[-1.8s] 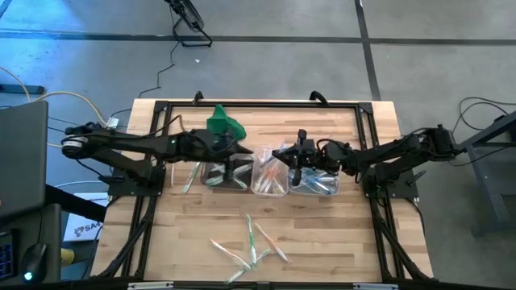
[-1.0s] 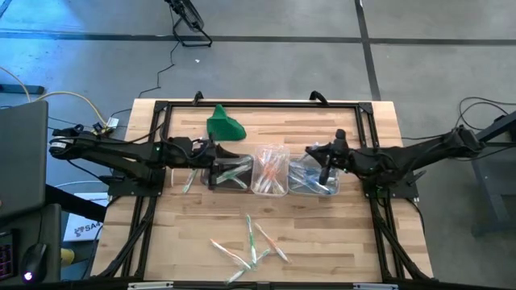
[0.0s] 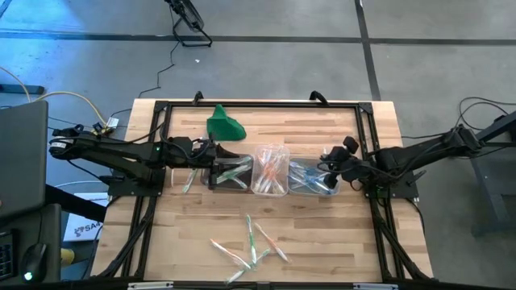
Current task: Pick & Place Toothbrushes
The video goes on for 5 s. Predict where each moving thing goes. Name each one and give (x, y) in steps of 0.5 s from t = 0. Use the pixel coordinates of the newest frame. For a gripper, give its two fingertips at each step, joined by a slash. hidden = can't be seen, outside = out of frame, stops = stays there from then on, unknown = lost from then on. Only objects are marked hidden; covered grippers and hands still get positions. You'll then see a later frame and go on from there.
robot's left gripper: (240, 157)/(240, 165) (240, 157)/(240, 165) (240, 157)/(240, 165) (239, 158)/(240, 166) (239, 159)/(239, 166) (240, 168)/(239, 176) (234, 196)/(230, 205) (239, 219)/(235, 228) (237, 227)/(234, 235) (230, 244)/(226, 251) (226, 246)/(223, 254)
robot's right gripper: (320, 158)/(320, 157) (315, 168)/(317, 162) (300, 175)/(301, 167) (293, 171)/(293, 167) (286, 181)/(286, 180) stops

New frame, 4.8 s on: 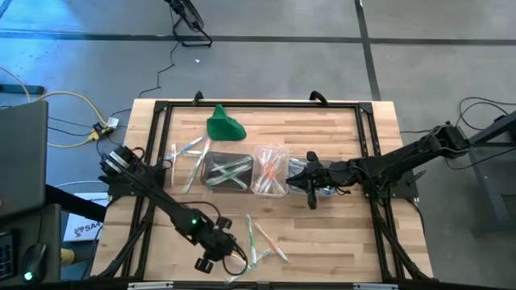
orange and white toothbrush: (231, 254) (231, 252) (229, 250) hidden hidden (246, 205) (268, 171) (277, 158) (277, 157) (273, 160) (270, 163)
orange and white toothbrush: (272, 242) (272, 242) (274, 240) (279, 234) stops
green and white toothbrush: (248, 267) (248, 267) (249, 263) (242, 260) stops
robot's left gripper: (226, 249)/(222, 256) (225, 245)/(222, 253) (223, 247)/(223, 250) (211, 246)/(211, 247) (206, 220)/(206, 222) (230, 194)/(229, 196) (258, 174)/(258, 176) (271, 156)/(271, 157) (263, 165)/(263, 166) (271, 164)/(270, 165) (264, 166)/(264, 167)
robot's right gripper: (286, 182)/(286, 181) (286, 182)/(286, 181) (286, 182)/(286, 181) (286, 182)/(286, 181) (286, 184)/(286, 183) (290, 200)/(290, 199) (295, 210)/(295, 209) (294, 206)/(293, 205) (292, 197)/(292, 196) (291, 194)/(291, 193) (290, 185)/(290, 184)

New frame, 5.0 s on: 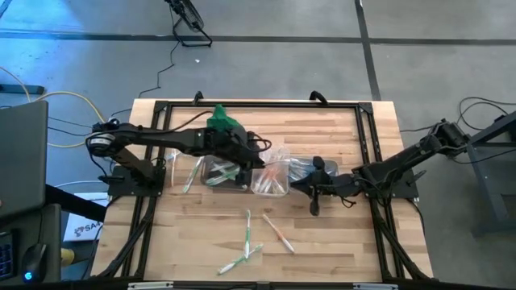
orange and white toothbrush: (270, 163) (269, 162) (269, 161) (268, 161) (268, 161) (267, 161) (266, 160) (266, 160) (273, 158) (279, 157) (283, 157)
robot's left gripper: (264, 166)/(264, 167) (263, 166)/(263, 167) (264, 164)/(264, 165) (264, 164)/(264, 165) (264, 165)/(264, 166) (264, 165)/(263, 166) (264, 165)/(263, 166) (264, 162)/(263, 168) (264, 160)/(263, 170) (264, 157)/(263, 166) (258, 155)/(258, 164)
robot's right gripper: (290, 185)/(290, 184) (283, 175)/(283, 174) (275, 174)/(276, 168) (271, 166)/(272, 155) (261, 167)/(261, 156) (261, 161)/(261, 158) (261, 160)/(261, 159) (261, 162)/(261, 161) (261, 162)/(261, 162) (265, 159)/(265, 159) (290, 153)/(290, 153)

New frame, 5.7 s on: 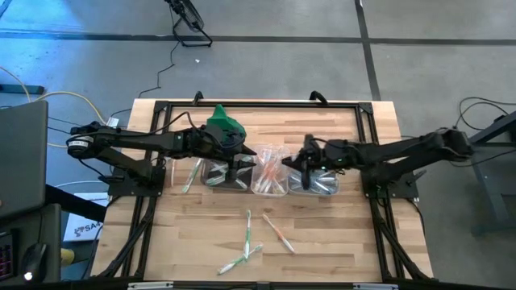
orange and white toothbrush: (285, 163) (270, 168) stops
robot's left gripper: (257, 155)/(257, 164) (256, 155)/(256, 165) (256, 155)/(256, 165) (256, 156)/(256, 165) (256, 156)/(255, 165) (255, 156)/(255, 166) (255, 158)/(255, 167) (253, 164)/(253, 174) (245, 170)/(244, 180) stops
robot's right gripper: (283, 161)/(283, 161) (266, 170)/(266, 170) (266, 171)/(267, 171) (267, 171)/(268, 168) (268, 161)/(272, 154) (272, 154)/(275, 146) (279, 173)/(279, 166) (281, 180)/(281, 177) (283, 180)/(283, 180) (285, 181)/(285, 181) (282, 198)/(282, 198)

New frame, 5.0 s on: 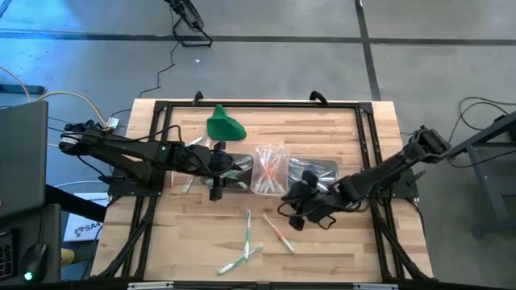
orange and white toothbrush: (279, 234) (279, 234) (279, 234) (279, 234) (279, 234) (279, 234) (279, 235) (281, 238) (279, 224) (275, 201) (271, 176)
robot's right gripper: (282, 198)/(282, 198) (285, 216)/(285, 215) (283, 232)/(283, 232) (285, 235)/(286, 233) (281, 237)/(285, 231) (281, 238)/(284, 233) (283, 236)/(284, 234) (283, 242)/(283, 242) (281, 233)/(281, 232) (279, 205)/(280, 204) (275, 179)/(275, 179)

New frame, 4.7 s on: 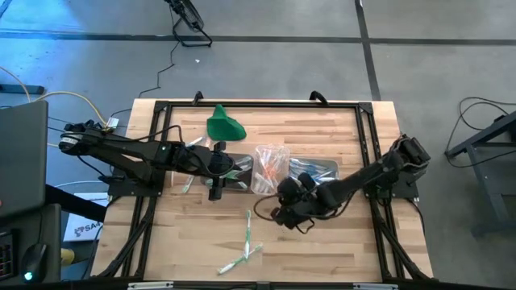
orange and white toothbrush: (272, 188) (269, 168) stops
robot's left gripper: (242, 170)/(241, 180) (242, 170)/(241, 180) (242, 170)/(241, 181) (242, 170)/(241, 181) (242, 170)/(241, 180) (241, 171)/(240, 181) (240, 171)/(240, 181) (240, 173)/(239, 183) (240, 174)/(240, 183) (244, 182)/(246, 191) (244, 186)/(247, 194)
robot's right gripper: (277, 194)/(278, 194) (270, 173)/(270, 172) (268, 163)/(268, 163) (270, 163)/(270, 163) (272, 168)/(273, 168) (269, 171)/(276, 167) (270, 171)/(272, 170) (271, 183)/(271, 183) (273, 181)/(273, 181) (274, 186)/(274, 186) (271, 172)/(271, 171)

